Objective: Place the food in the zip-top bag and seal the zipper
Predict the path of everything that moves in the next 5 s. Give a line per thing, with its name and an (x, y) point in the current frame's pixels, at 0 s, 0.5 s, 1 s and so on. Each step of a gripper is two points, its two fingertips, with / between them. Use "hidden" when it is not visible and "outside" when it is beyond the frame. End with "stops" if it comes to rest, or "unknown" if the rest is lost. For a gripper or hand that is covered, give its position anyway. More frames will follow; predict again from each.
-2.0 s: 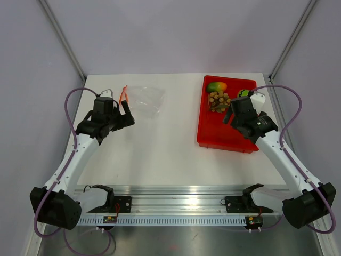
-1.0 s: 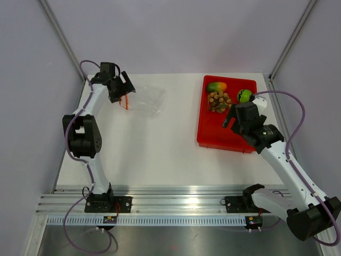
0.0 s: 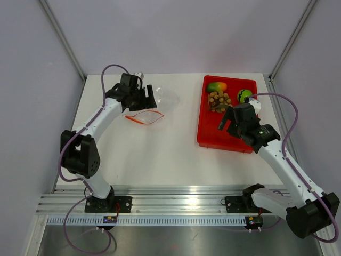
clear zip-top bag with orange zipper: (153, 106) (153, 106) (154, 104) (156, 101) (150, 113) (148, 117) (148, 117) (151, 118) (154, 119) (163, 119) (163, 118)
robot's left gripper: (143, 108)/(156, 106) (133, 118)/(143, 123) (139, 110)/(146, 115) (147, 108)/(147, 108) (151, 117)/(151, 117) (150, 119)/(150, 119) (150, 119)/(150, 119) (144, 121)/(144, 121) (161, 122)/(161, 122) (168, 117)/(168, 117) (169, 116)/(169, 116)
robot's right gripper: (221, 125)/(238, 132) (217, 126)/(234, 133) (216, 127)/(233, 134) (213, 129)/(230, 135) (181, 127)/(197, 131) (162, 123)/(175, 127) (158, 126)/(161, 126) (168, 123)/(168, 123) (174, 128)/(175, 128) (189, 114)/(201, 117) (219, 103)/(232, 113)

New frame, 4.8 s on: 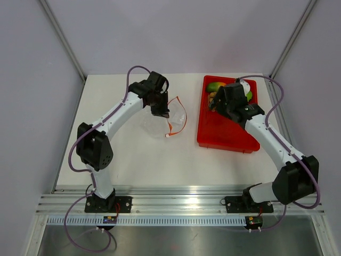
clear zip-top bag with orange zipper: (164, 118) (163, 117) (163, 114) (164, 113) (164, 114) (164, 115) (166, 120) (171, 126) (173, 127) (175, 129) (177, 130)
small green toy watermelon: (245, 97) (245, 97) (245, 97) (245, 97) (246, 98) (245, 101) (239, 105) (196, 120) (187, 125) (180, 130) (174, 135)
robot's left gripper: (169, 117)/(169, 117) (168, 115)/(168, 115) (166, 113)/(166, 113) (166, 114)/(166, 114) (166, 114)/(166, 114) (166, 115)/(166, 115) (171, 118)/(171, 118) (175, 124)/(175, 124) (181, 121)/(181, 121) stops
robot's right gripper: (210, 105)/(223, 112) (230, 94)/(242, 105) (236, 88)/(250, 96) (238, 95)/(251, 101) (240, 95)/(254, 101) (240, 97)/(252, 102) (234, 100)/(248, 108) (191, 118)/(205, 123) (182, 119)/(196, 125) (183, 113)/(198, 120) (183, 117)/(198, 123)

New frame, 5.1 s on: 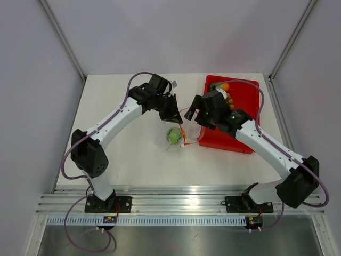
clear zip-top bag with orange zipper: (177, 130) (178, 128) (173, 104) (158, 121) (159, 120) (161, 120) (159, 123) stops
small green toy watermelon: (174, 135) (173, 134) (174, 114) (143, 130) (144, 129) (147, 128) (145, 128) stops
bunch of tan longans with leaves: (221, 102) (221, 102) (221, 102) (221, 102) hidden (221, 102) (228, 108) (234, 110) stops
robot's left gripper: (182, 122)/(182, 122) (180, 121)/(180, 121) (160, 102)/(160, 102) (151, 113)/(151, 113) (157, 110)/(157, 110) (161, 111)/(161, 111) (160, 115)/(160, 115) (159, 114)/(159, 114) (159, 113)/(159, 113) (159, 115)/(159, 115) (159, 116)/(159, 116)
robot's right gripper: (186, 116)/(201, 122) (199, 136)/(203, 138) (183, 109)/(183, 109) (179, 129)/(179, 129) (188, 108)/(202, 111) (210, 89)/(222, 94) (215, 100)/(227, 106) (230, 95)/(242, 103) (217, 83)/(227, 92) (216, 83)/(225, 93) (218, 84)/(226, 94)

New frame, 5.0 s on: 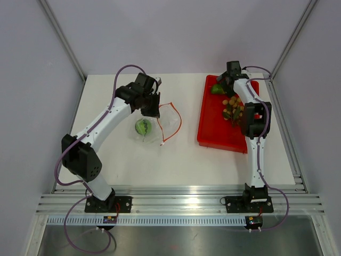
clear zip-top bag with orange zipper: (157, 124) (157, 124) (157, 124) (164, 124) (169, 123) (172, 123) (174, 123) (176, 123) (176, 124) stops
small green toy watermelon: (143, 127) (143, 127) (143, 127) (150, 125) (156, 124) (159, 125) stops
green and orange mango: (221, 89) (221, 92) (218, 100) (221, 108) (211, 114) (189, 122) (181, 126) (174, 130) stops
bunch of tan longans with leaves: (234, 110) (236, 113) (238, 118) (237, 118) (237, 118) (237, 117) (237, 117) (236, 117) (236, 117) (235, 117) hidden
robot's left gripper: (159, 116)/(159, 116) (159, 116)/(159, 116) (160, 116)/(160, 116) (167, 115)/(167, 115) (177, 114)/(177, 114) (180, 115)/(180, 115) (179, 114)/(179, 114) (179, 113)/(179, 113) (179, 115)/(179, 115) stops
robot's right gripper: (218, 84)/(226, 94) (220, 87)/(227, 97) (217, 95)/(225, 103) (216, 99)/(226, 106) (220, 104)/(231, 111) (185, 117)/(197, 120) (180, 116)/(196, 119) (227, 115)/(241, 122) (231, 134)/(241, 138) (236, 130)/(236, 130) (209, 110)/(218, 116)

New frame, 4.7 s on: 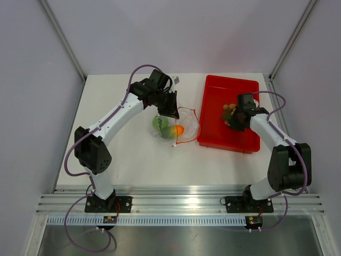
clear zip-top bag with orange zipper: (175, 125) (175, 125) (175, 125) (172, 126) (167, 126) (167, 127) (169, 126) (180, 121) (179, 121) (176, 121) (173, 122)
small green toy watermelon: (160, 123) (160, 123) (160, 123) (157, 121) (152, 120) (152, 120) (154, 121) (166, 125) (167, 123) (163, 122) (160, 127)
green and orange mango: (172, 132) (172, 131) (172, 131) (168, 131) (162, 130) (162, 131) (165, 131) (178, 131) (177, 130) (174, 129) (172, 131)
bunch of tan longans with leaves: (234, 117) hidden hidden (223, 113) (223, 113) (222, 112) (221, 113) (219, 112) (202, 107) (185, 115) (184, 119)
robot's left gripper: (179, 117)/(179, 117) (179, 117)/(179, 117) (179, 117)/(179, 117) (178, 119)/(178, 119) (170, 119)/(170, 119) (170, 120)/(170, 120) (170, 120)/(170, 120) (177, 111)/(177, 111) stops
robot's right gripper: (230, 127)/(230, 127) (210, 99)/(217, 103) (213, 123)/(220, 120) (211, 126)/(217, 117) (211, 126)/(216, 117) (213, 114)/(213, 114) (219, 106)/(219, 106) (222, 106)/(222, 106) (210, 98)/(210, 98) (192, 108)/(192, 108) (186, 116)/(186, 116)

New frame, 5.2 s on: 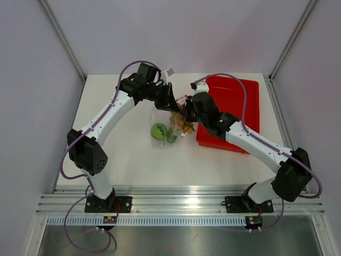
clear zip-top bag with orange zipper: (172, 124) (174, 122) (171, 126) (171, 129) (174, 126) (177, 123) (178, 113) (172, 111) (168, 120) (170, 114) (174, 116)
small green toy watermelon: (159, 131) (162, 132) (163, 138) (163, 142) (163, 138) (164, 133) (176, 125) (167, 123) (156, 129) (159, 121) (162, 119)
green and orange mango: (173, 133) (175, 134) (176, 135) (176, 138) (177, 136) (178, 134) (187, 128) (177, 129) (167, 136) (168, 130) (169, 129)
bunch of tan longans with leaves: (183, 119) (183, 116) (180, 118) (179, 121) (183, 119) (186, 116) (179, 110) (172, 112) (169, 123) (172, 118) (176, 119)
robot's left gripper: (180, 111)/(180, 111) (179, 113)/(179, 113) (180, 113)/(180, 113) (179, 111)/(179, 111) (179, 110)/(179, 110) (179, 110)/(179, 110) (165, 104)/(165, 104) (156, 109)/(156, 109) (159, 110)/(159, 110) (159, 99)/(159, 99) (167, 111)/(167, 111)
robot's right gripper: (183, 112)/(183, 112) (183, 106)/(183, 106) (182, 104)/(182, 104) (181, 112)/(191, 112) (199, 110)/(208, 113) (197, 119)/(203, 121) (193, 109)/(193, 109) (184, 122)/(184, 122) (182, 117)/(182, 117) (187, 106)/(187, 106) (187, 113)/(195, 113)

